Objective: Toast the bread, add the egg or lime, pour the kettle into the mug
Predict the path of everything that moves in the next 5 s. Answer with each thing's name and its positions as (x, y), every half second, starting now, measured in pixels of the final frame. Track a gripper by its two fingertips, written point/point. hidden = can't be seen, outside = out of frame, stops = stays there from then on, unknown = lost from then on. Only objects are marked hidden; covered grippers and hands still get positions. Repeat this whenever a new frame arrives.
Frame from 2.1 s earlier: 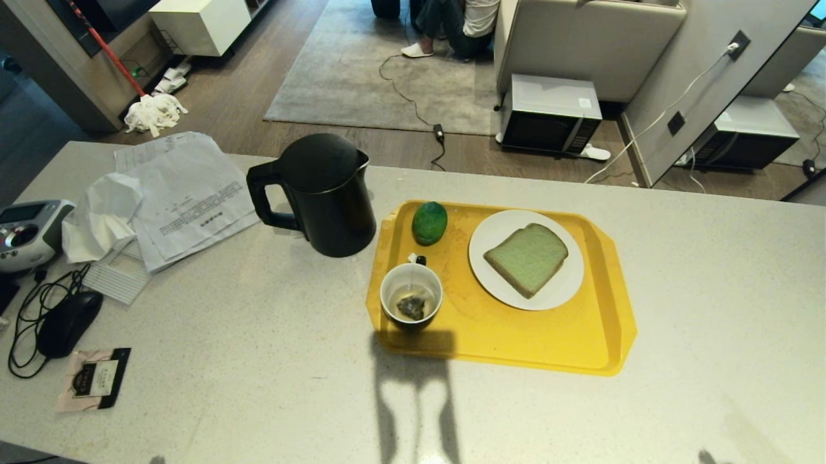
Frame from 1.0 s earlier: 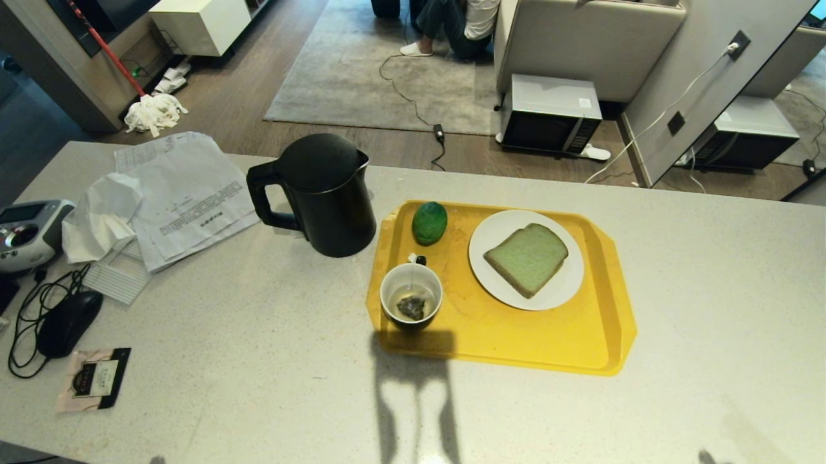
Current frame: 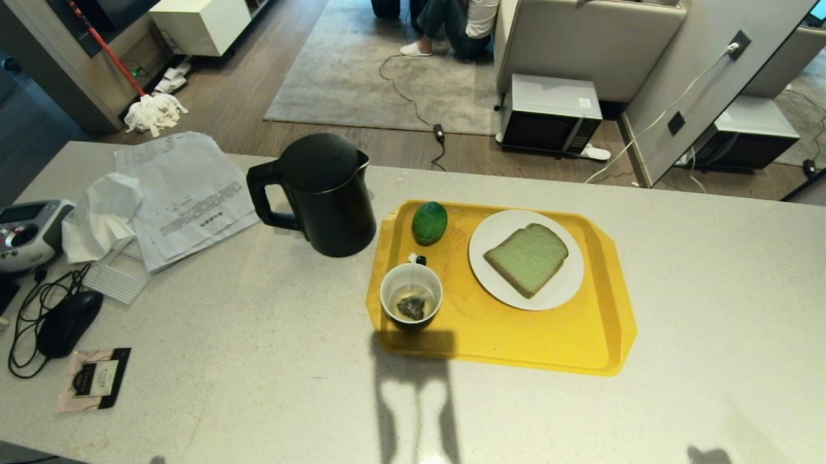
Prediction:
robot's right gripper: outside outside (817, 326)/(818, 326) (709, 317)/(710, 317) (649, 309)/(650, 309) (607, 307)/(632, 315) (553, 283)/(599, 307) (525, 254)/(577, 279) (517, 246)/(570, 269) stops

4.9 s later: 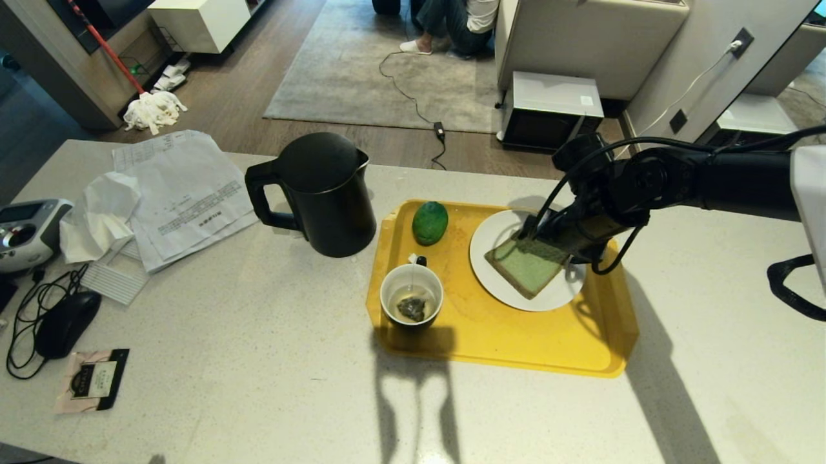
green bread slice: (528, 259) (528, 259) (528, 259) (526, 259) (541, 248) (570, 228) (663, 189) (774, 163) (806, 159) stops
robot's right gripper: (523, 242)/(576, 264) (520, 244)/(573, 265) (529, 252)/(566, 265) (539, 257)/(554, 263) (550, 249)/(560, 253) (580, 220)/(591, 223) (682, 182)/(695, 185) outside outside outside outside

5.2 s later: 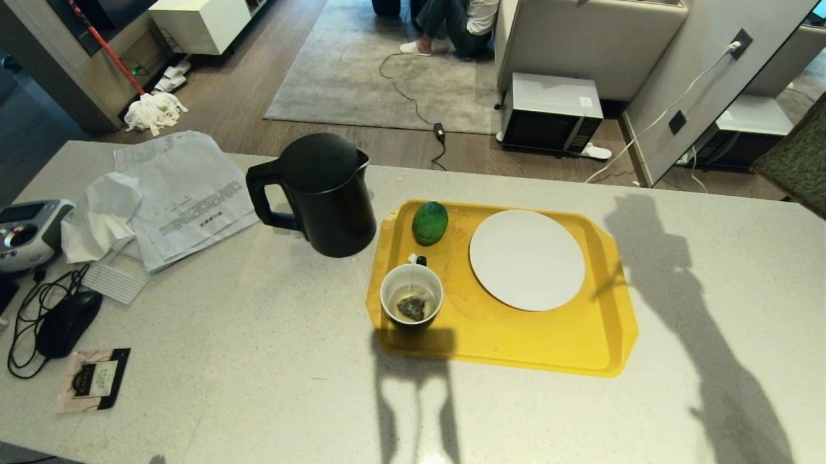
green bread slice: (808, 160) (809, 159) (808, 157) (812, 151) (813, 150) (802, 130) (766, 99) (708, 101) (664, 117) (634, 131) (618, 144)
black toaster lever: hidden hidden hidden hidden (800, 307) (699, 251) (670, 240) stops
robot's right gripper: outside outside outside outside outside outside (810, 62)/(825, 62) (730, 93)/(743, 92) (677, 107)/(688, 105) (644, 126)/(653, 124) (630, 137)/(640, 135)

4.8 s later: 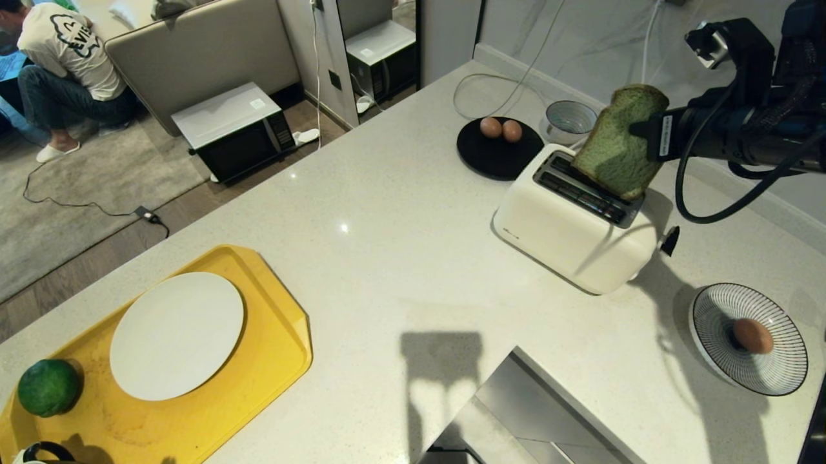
green bread slice: (622, 143) (612, 145) (603, 148) (600, 150) (601, 153) (605, 158) (609, 162) (607, 170) (605, 179) stops
robot's right gripper: (634, 135)/(643, 133) (625, 133)/(634, 130) (613, 143)/(622, 140) (613, 138)/(622, 135) (611, 149)/(619, 146) (617, 162)/(625, 159) (622, 159)/(630, 156) (613, 168)/(641, 157) (616, 160)/(668, 142) (702, 144)/(749, 132) (790, 155)/(792, 155)

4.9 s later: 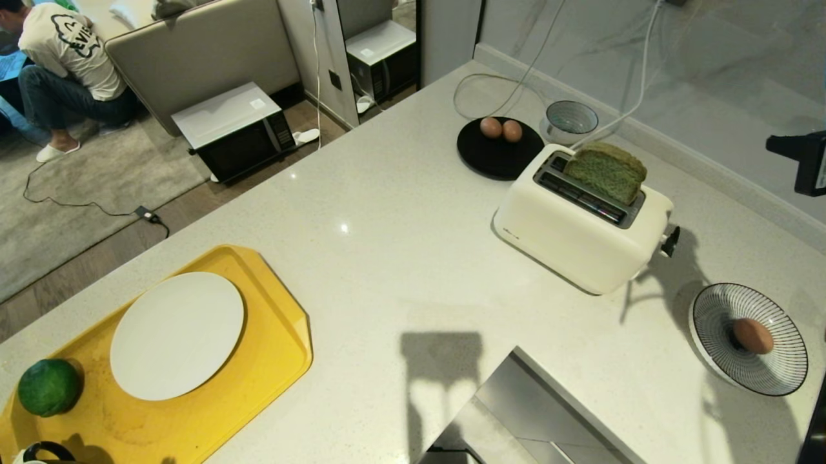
green bread slice: (603, 182) (603, 182) (603, 182) (603, 182) (603, 182) (603, 182) (603, 182) (602, 183) (600, 187) (597, 193) (594, 197)
black toaster lever: (670, 241) (670, 241) (670, 241) (670, 241) (670, 241) (670, 241) (670, 241) (669, 242) (663, 248) (656, 255) (650, 259)
robot's right gripper: (774, 150)/(775, 150) (798, 161)/(799, 161) (823, 204)/(824, 205) (787, 237)/(788, 237) (742, 250)/(743, 250) (707, 254)/(707, 254) (689, 248)/(690, 248) (678, 243)/(678, 243) (668, 247)/(669, 247) (658, 260)/(659, 260) (652, 264)/(653, 264)

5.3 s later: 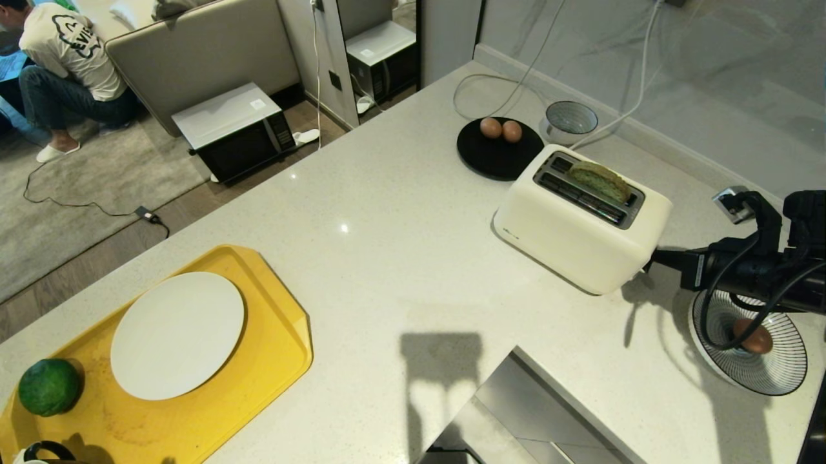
black toaster lever: (648, 260) (648, 260) (648, 260) (648, 260) (648, 260) (648, 260) (648, 260) (649, 259) (655, 255) (660, 250) (665, 246)
robot's right gripper: (651, 265)/(652, 265) (651, 265)/(652, 265) (651, 265)/(652, 265) (652, 265)/(653, 265) (653, 266)/(653, 266) (654, 265)/(654, 264) (654, 264)/(655, 264) (654, 262)/(655, 262) (658, 255)/(658, 255) (679, 225)/(679, 225) (703, 197)/(704, 197)

